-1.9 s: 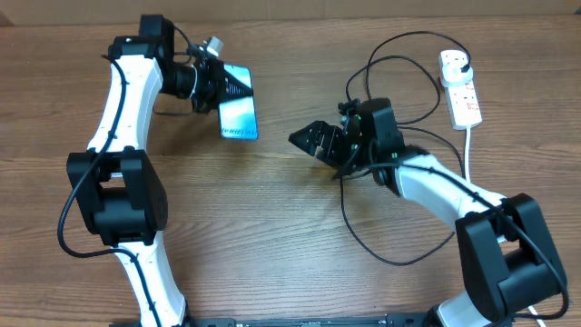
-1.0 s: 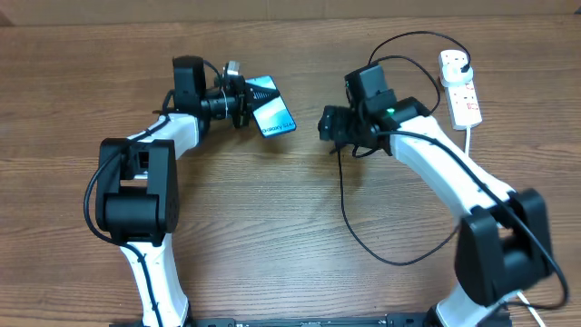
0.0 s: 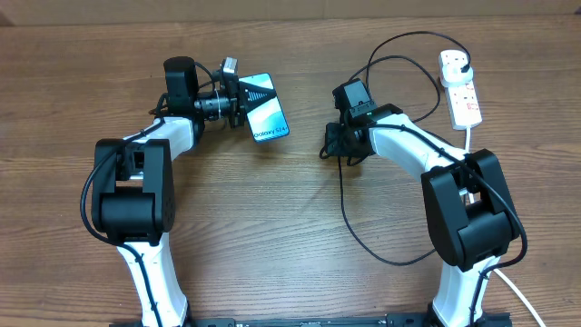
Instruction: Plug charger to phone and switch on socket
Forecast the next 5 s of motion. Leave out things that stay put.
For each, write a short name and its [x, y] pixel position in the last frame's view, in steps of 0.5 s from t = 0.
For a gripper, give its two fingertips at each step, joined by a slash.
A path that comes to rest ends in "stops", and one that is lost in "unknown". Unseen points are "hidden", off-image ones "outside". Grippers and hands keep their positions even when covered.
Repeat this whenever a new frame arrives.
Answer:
blue-screen smartphone: [264, 107] [264, 107] [264, 107] [264, 107] [264, 107] [263, 104] [259, 99] [254, 92] [273, 91] [281, 84] [289, 86]
black charger cable: [401, 140] [401, 140] [400, 141] [400, 142] [400, 142] [398, 142] [395, 144] [391, 147] [391, 149] [386, 150] [382, 148]
robot's left gripper: [275, 96]/[275, 96] [275, 96]/[275, 96] [275, 96]/[275, 96] [275, 96]/[275, 96] [275, 96]/[275, 96] [275, 96]/[275, 96] [276, 85]/[275, 85] [273, 80]/[273, 80] [290, 78]/[290, 78] [299, 67]/[299, 67] [317, 79]/[317, 79]
robot's right gripper: [330, 146]/[342, 147] [336, 153]/[337, 153] [346, 156]/[346, 156] [338, 159]/[340, 160] [334, 161]/[340, 162] [329, 167]/[329, 167] [295, 172]/[295, 172] [311, 189]/[311, 189] [343, 203]/[343, 203] [308, 198]/[308, 198] [298, 187]/[298, 187]

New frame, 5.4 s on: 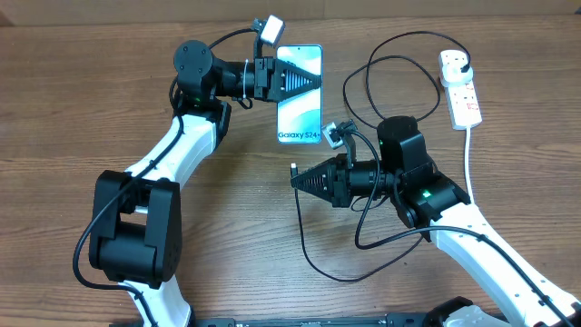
robot's left gripper: [318, 81]/[318, 81] [312, 81]/[312, 81] [316, 85]/[316, 85] [316, 89]/[316, 89] [316, 90]/[316, 90] [316, 90]/[316, 90] [316, 90]/[316, 90] [316, 88]/[316, 88] [317, 88]/[317, 88] [324, 91]/[324, 91] [324, 96]/[324, 96]
robot's right gripper: [295, 181]/[295, 181] [296, 171]/[296, 171] [296, 168]/[296, 168] [295, 166]/[295, 166] [294, 166]/[294, 166] [293, 167]/[293, 167] [292, 167]/[292, 167] [298, 163]/[298, 163] stops

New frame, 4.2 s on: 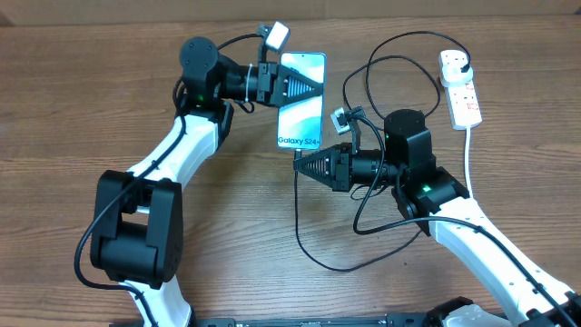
blue-screen smartphone: [301, 101] [302, 103] [303, 105] [305, 109] [306, 116] [307, 123] [298, 128] [287, 131] [276, 135] [264, 146] [262, 154]
robot's left gripper: [322, 90]/[322, 90] [324, 93]/[324, 93] [324, 96]/[324, 96] [325, 96]/[325, 96] [332, 114]/[332, 114] [329, 116]/[329, 116] [310, 119]/[310, 119] [291, 135]/[291, 135] [284, 128]/[284, 128] [270, 136]/[270, 136] [270, 149]/[270, 149]
robot's right gripper: [297, 163]/[297, 163] [298, 164]/[298, 164] [300, 165]/[300, 165] [301, 164]/[301, 164] [306, 152]/[313, 148] [306, 152]/[314, 147] [307, 153]/[319, 149] stops

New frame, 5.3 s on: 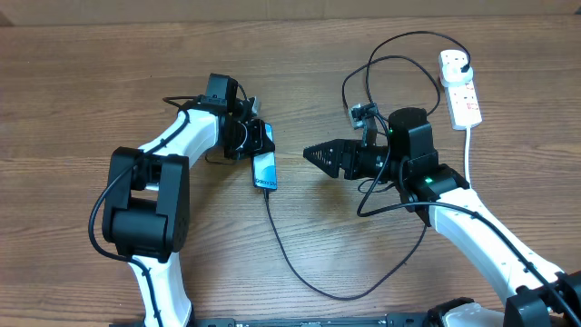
robot's left gripper: [268, 150]/[271, 149] [267, 150]/[273, 149] [266, 150]/[276, 147] [264, 149]/[281, 145] [263, 150]/[280, 145] [259, 151]/[279, 146] [255, 152]/[275, 147] [250, 155]/[270, 151] [241, 162]/[261, 158] [219, 110]/[253, 105] [207, 112]/[254, 107]
robot's right gripper: [307, 154]/[323, 152] [307, 154]/[323, 152] [308, 153]/[324, 151] [308, 153]/[324, 151] [308, 153]/[324, 151] [308, 153]/[324, 151] [308, 153]/[324, 151] [308, 153]/[324, 151] [308, 153]/[324, 152] [308, 162]/[331, 159] [336, 177]/[371, 168]

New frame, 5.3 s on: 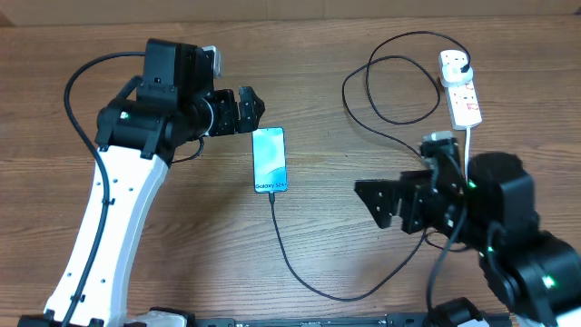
robot's left gripper: [210, 115]/[256, 108] [212, 116]/[257, 109] [212, 116]/[257, 109] [211, 116]/[257, 108] [211, 116]/[257, 108] [211, 116]/[257, 109] [211, 116]/[257, 108] [200, 113]/[248, 106] [178, 116]/[231, 133] [173, 183]/[221, 195] [172, 187]/[221, 198]
robot's right gripper: [362, 188]/[403, 177] [395, 208]/[443, 199] [420, 165]/[477, 163] [437, 170]/[488, 170] [406, 179]/[450, 174] [397, 188]/[439, 182] stops

